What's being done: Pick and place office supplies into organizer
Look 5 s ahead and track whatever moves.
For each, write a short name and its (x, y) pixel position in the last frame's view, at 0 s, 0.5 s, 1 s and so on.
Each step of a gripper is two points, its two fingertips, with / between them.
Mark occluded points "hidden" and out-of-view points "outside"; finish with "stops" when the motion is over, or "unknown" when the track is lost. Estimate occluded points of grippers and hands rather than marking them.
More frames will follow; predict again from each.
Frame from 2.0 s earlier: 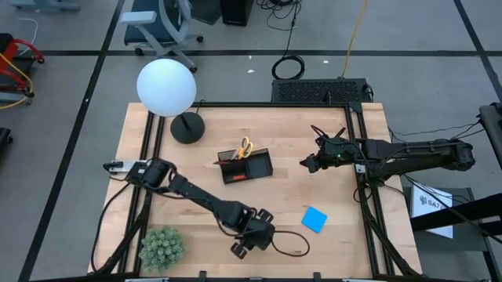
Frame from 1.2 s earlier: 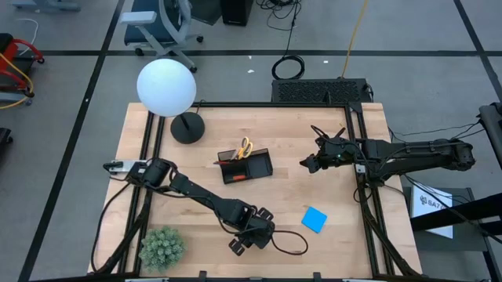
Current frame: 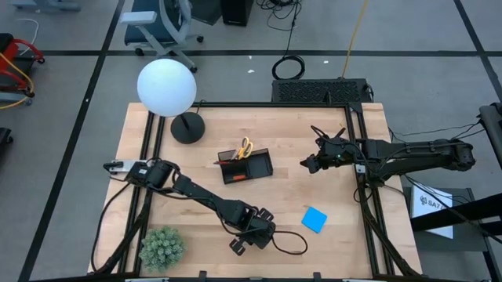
robot's left gripper: (257, 238)/(256, 240) (257, 237)/(256, 239) (258, 233)/(257, 235) (257, 225)/(256, 227) (261, 210)/(260, 212) (255, 198)/(255, 199) (244, 178)/(245, 179) (241, 176)/(241, 178) (239, 166)/(239, 168) (238, 162)/(238, 165) (238, 160)/(238, 167)

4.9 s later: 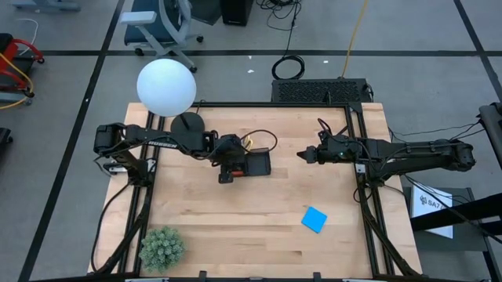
robot's left gripper: (238, 161)/(238, 166) (239, 164)/(238, 173) (247, 169)/(246, 178) (250, 160)/(250, 170) (250, 160)/(251, 169) (249, 158)/(251, 167) (249, 157)/(251, 166) (248, 157)/(250, 166) stops
robot's right gripper: (297, 153)/(301, 153) (296, 153)/(299, 153) (292, 160)/(293, 158) (295, 177)/(293, 174) (308, 193)/(306, 188) (314, 212)/(314, 205) (317, 219)/(319, 212) (310, 223)/(316, 212) (313, 228)/(322, 211) (314, 228)/(323, 213) (318, 226)/(327, 210)

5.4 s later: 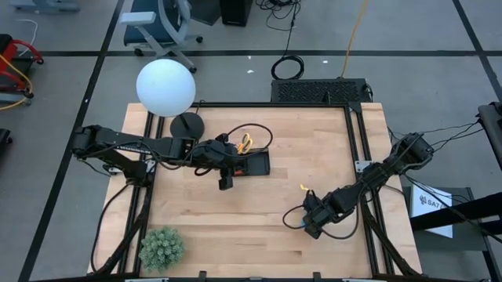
blue sticky note pad: (313, 219) (312, 219) (312, 219) (311, 220) (305, 216) (288, 203) (272, 182) (263, 164) (256, 160) stops
robot's left gripper: (244, 158)/(245, 168) (243, 159)/(244, 168) (243, 159)/(244, 169) (243, 158)/(244, 168) (243, 156)/(244, 166) (240, 146)/(242, 156) (234, 132)/(236, 141) stops
robot's right gripper: (317, 224)/(327, 209) (318, 221)/(327, 206) (320, 217)/(325, 210) (318, 218)/(319, 216) (309, 219)/(309, 218) (293, 209)/(293, 208) (272, 185)/(273, 185) (264, 166)/(264, 166) (255, 166)/(256, 166) (255, 159)/(256, 159) (255, 159)/(257, 159)

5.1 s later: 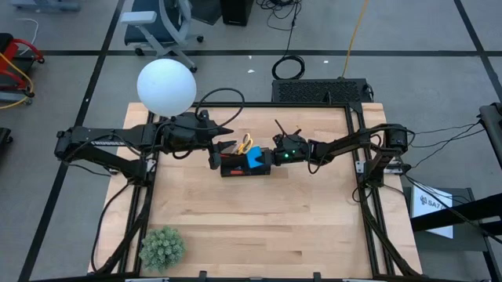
robot's left gripper: (234, 132)/(236, 141) (234, 133)/(237, 142) (234, 133)/(237, 142) (234, 132)/(237, 142) (221, 125)/(223, 135) (211, 120)/(213, 129) (214, 122)/(215, 130) (214, 130)/(214, 140) (209, 135)/(208, 145) (196, 126)/(195, 137) (195, 132)/(194, 142)
robot's right gripper: (255, 159)/(257, 159) (255, 160)/(260, 161) (265, 160)/(272, 160) (259, 150)/(263, 150) (256, 135)/(256, 135) (263, 120)/(259, 120) (264, 122)/(259, 122) (276, 141)/(273, 135) (303, 136)/(298, 128) (319, 133)/(314, 124) (336, 131)/(329, 120)

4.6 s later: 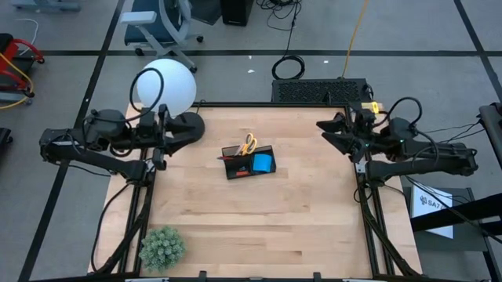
robot's left gripper: (196, 127)/(196, 138) (192, 134)/(190, 144) (181, 134)/(180, 144) (165, 129)/(165, 139) (171, 138)/(170, 147) (180, 151)/(177, 160) (185, 155)/(182, 163) (194, 163)/(192, 171) (197, 169)/(196, 178) stops
robot's right gripper: (321, 133)/(316, 123) (339, 131)/(332, 120) (355, 137)/(344, 127) (368, 140)/(359, 128) (368, 141)/(359, 128) (355, 139)/(348, 127) (353, 141)/(347, 130) (329, 150)/(327, 138) (312, 163)/(313, 152) stops

